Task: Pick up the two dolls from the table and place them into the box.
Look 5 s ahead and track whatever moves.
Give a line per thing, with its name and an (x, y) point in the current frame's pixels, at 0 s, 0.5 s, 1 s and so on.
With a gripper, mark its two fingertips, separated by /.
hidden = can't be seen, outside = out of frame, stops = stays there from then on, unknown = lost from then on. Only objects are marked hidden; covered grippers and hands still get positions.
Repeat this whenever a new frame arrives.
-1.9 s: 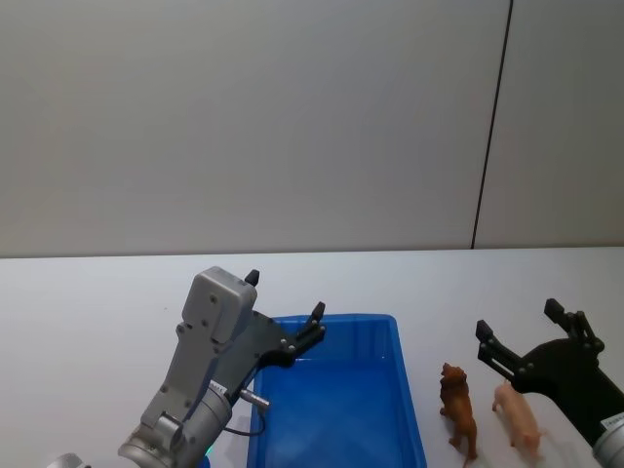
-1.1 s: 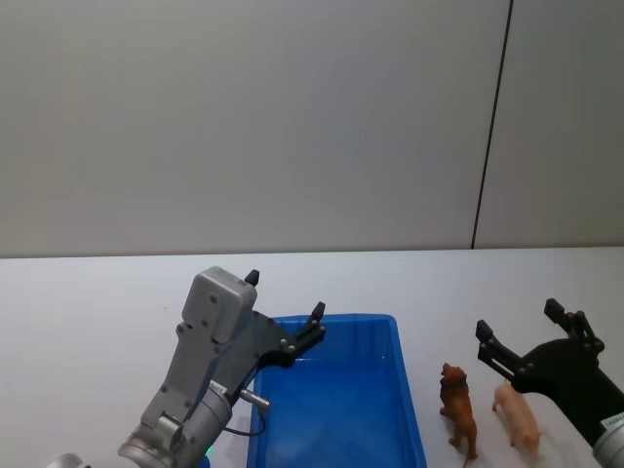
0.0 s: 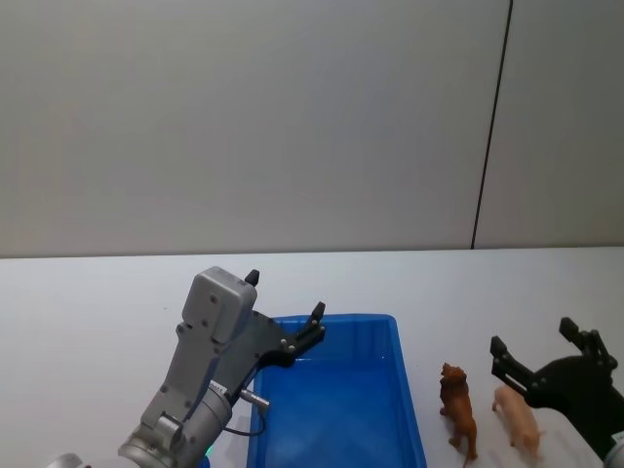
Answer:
pink toy pig: (517, 417) (517, 417) (517, 417) (517, 417) (513, 413) (509, 399) (495, 358) (449, 339) (396, 386) (342, 433) (321, 451)
robot's right gripper: (494, 342)/(559, 323) (499, 369)/(562, 353) (496, 396)/(558, 383) (494, 412)/(553, 400) (496, 423)/(528, 416) (498, 413)/(519, 408) (484, 367)/(506, 360) (435, 341)/(456, 332) (362, 351)/(384, 336) (325, 372)/(368, 341) (351, 373)/(403, 342)

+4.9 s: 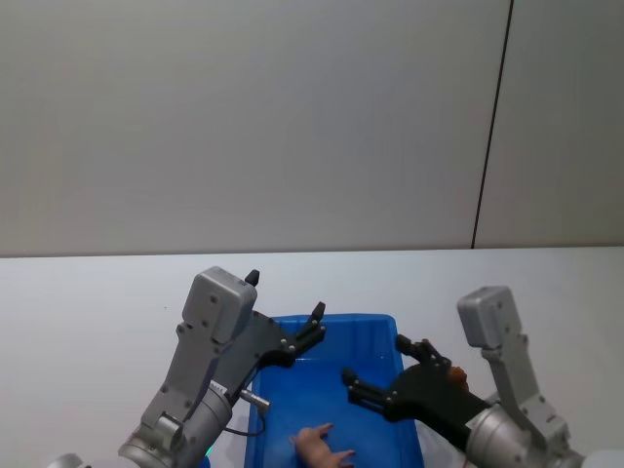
brown toy lion: (458, 409) (458, 409) (458, 409) (459, 408) (460, 405) (449, 367) (410, 324) (323, 388) (303, 406) stops
robot's right gripper: (344, 373)/(395, 342) (392, 371)/(450, 346) (434, 389)/(495, 370) (445, 418)/(497, 404) (452, 421)/(477, 415) (446, 383)/(463, 377) (408, 337)/(424, 329) (358, 347)/(394, 328) (363, 355)/(419, 330) (412, 354)/(473, 335) (431, 354)/(494, 336)

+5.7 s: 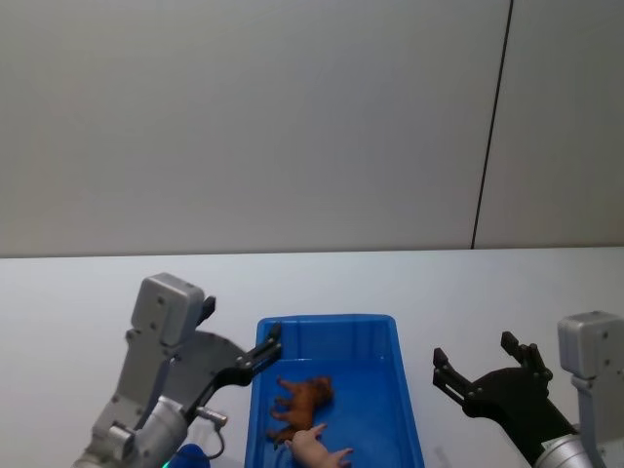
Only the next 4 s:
blue toy: (190, 462) (190, 462) (190, 462) (190, 462) (191, 455) (194, 437) (196, 419) (234, 368) (275, 411)
robot's left gripper: (208, 303)/(270, 328) (171, 344)/(232, 365) (157, 387)/(217, 409) (159, 421)/(217, 446) (168, 447)/(206, 464) (175, 450)/(193, 458) (188, 406)/(201, 412) (223, 350)/(232, 355) (266, 319)/(288, 335)

